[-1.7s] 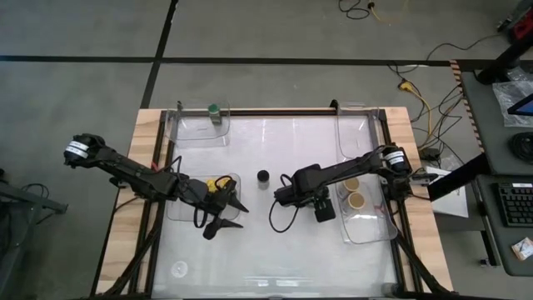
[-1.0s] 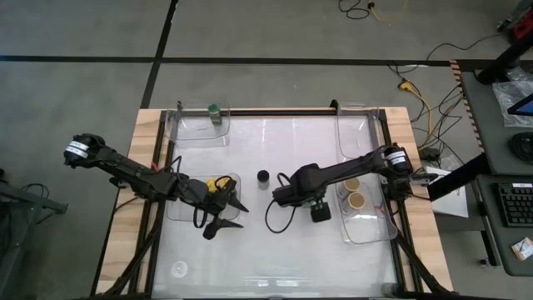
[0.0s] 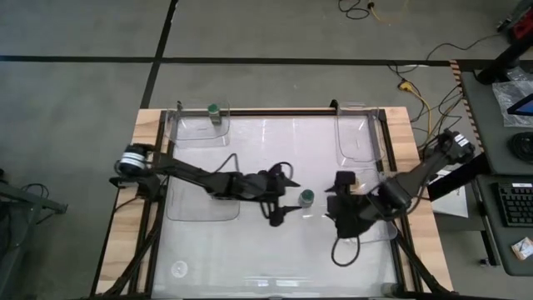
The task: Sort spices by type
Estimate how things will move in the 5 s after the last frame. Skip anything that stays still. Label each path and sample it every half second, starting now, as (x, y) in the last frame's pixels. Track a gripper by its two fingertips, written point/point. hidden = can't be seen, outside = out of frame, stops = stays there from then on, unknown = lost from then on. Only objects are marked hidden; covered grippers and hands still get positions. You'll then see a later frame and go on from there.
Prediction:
green-capped spice jar: (306, 200) (306, 199) (306, 198) (306, 197) (302, 189) (248, 161) (224, 136) (214, 118) (217, 121) stops
robot's left gripper: (300, 186)/(301, 206) (312, 181)/(315, 202) (309, 183)/(312, 201) (308, 185)/(311, 199) (310, 183)/(311, 194) (248, 152)/(250, 163) (213, 124)/(217, 133) (212, 111)/(217, 119) (220, 116)/(223, 124) stops
robot's right gripper: (325, 213)/(325, 192) (330, 217)/(331, 197) (330, 217)/(331, 198) (330, 217)/(331, 197) (330, 216)/(331, 198) (329, 215)/(330, 199) (320, 212)/(322, 198) (313, 204)/(315, 190) stops

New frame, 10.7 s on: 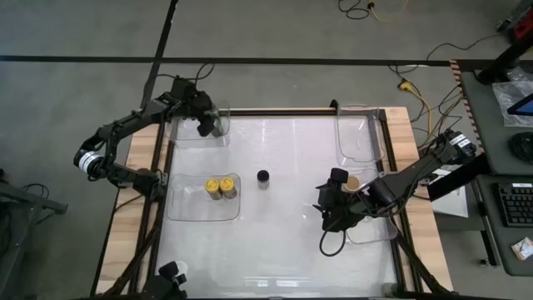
green-capped spice jar: (214, 122) (214, 122) hidden hidden hidden hidden hidden hidden hidden (203, 115) (203, 115)
robot's left gripper: (213, 109)/(216, 116) (217, 107)/(220, 115) (220, 117)/(223, 123) (211, 116)/(214, 121) (204, 112)/(208, 117) (195, 112)/(200, 117) (203, 118)/(208, 122) (196, 111)/(201, 114) stops

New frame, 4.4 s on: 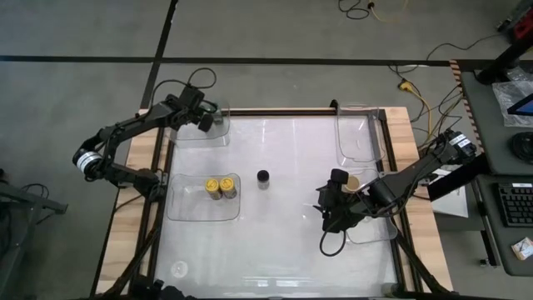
robot's left gripper: (191, 109)/(196, 111) (194, 108)/(199, 110) (196, 112)/(200, 115) (193, 112)/(197, 114) (221, 123)/(223, 126) (236, 165)/(236, 173) (234, 196)/(233, 206) (233, 193)/(233, 202) (230, 192)/(231, 201) (234, 194)/(234, 203) (237, 196)/(237, 205)
robot's right gripper: (314, 205)/(316, 192) (314, 206)/(316, 191) (314, 205)/(316, 192) (314, 206)/(316, 191) (307, 202)/(310, 187) (287, 206)/(291, 185) (259, 197)/(262, 177) (261, 186)/(260, 168) (256, 188)/(255, 171) (267, 189)/(263, 175) (273, 194)/(272, 182)

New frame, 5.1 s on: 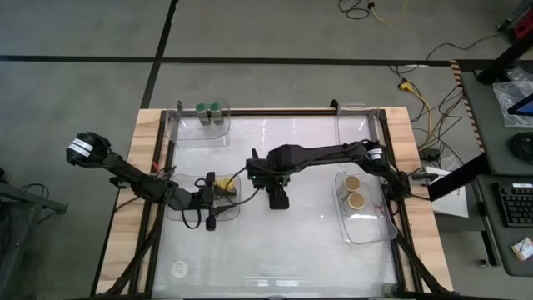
black-capped spice jar: hidden hidden hidden hidden hidden hidden hidden hidden (263, 195) (263, 207) (264, 207)
robot's left gripper: (237, 196)/(237, 205) (237, 196)/(237, 205) (237, 196)/(237, 205) (237, 195)/(237, 205) (237, 196)/(237, 205) (237, 196)/(237, 205) (237, 196)/(237, 205) (238, 202)/(237, 211) (252, 198)/(251, 214) (271, 201)/(270, 223) (275, 202)/(274, 221)
robot's right gripper: (274, 196)/(274, 183) (276, 198)/(274, 182) (270, 224)/(263, 210) (269, 227)/(261, 216) (268, 228)/(260, 218) (270, 225)/(262, 215) (268, 223)/(262, 214) (263, 198)/(261, 186) (259, 205)/(257, 192) (261, 218)/(257, 205) (261, 219)/(256, 206)

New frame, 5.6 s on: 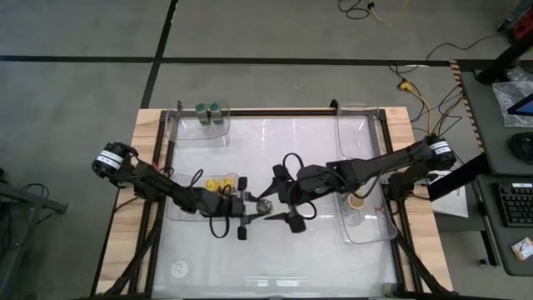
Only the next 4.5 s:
black-capped spice jar: (264, 207) (264, 199) (263, 198) (283, 181) (313, 157) hidden (350, 122) (345, 124) stops
robot's left gripper: (271, 205)/(271, 212) (267, 193)/(269, 201) (267, 192)/(269, 200) (262, 192)/(265, 208) (245, 195)/(246, 213) (241, 193)/(243, 211) (231, 188)/(233, 205) (229, 192)/(229, 209) stops
robot's right gripper: (264, 219)/(259, 200) (262, 208)/(261, 189) (262, 201)/(262, 188) (280, 188)/(280, 176) (328, 145)/(335, 136) (342, 123)/(350, 116) (346, 116)/(355, 113) (343, 119)/(353, 117) (343, 116)/(353, 115) (344, 114)/(353, 113)

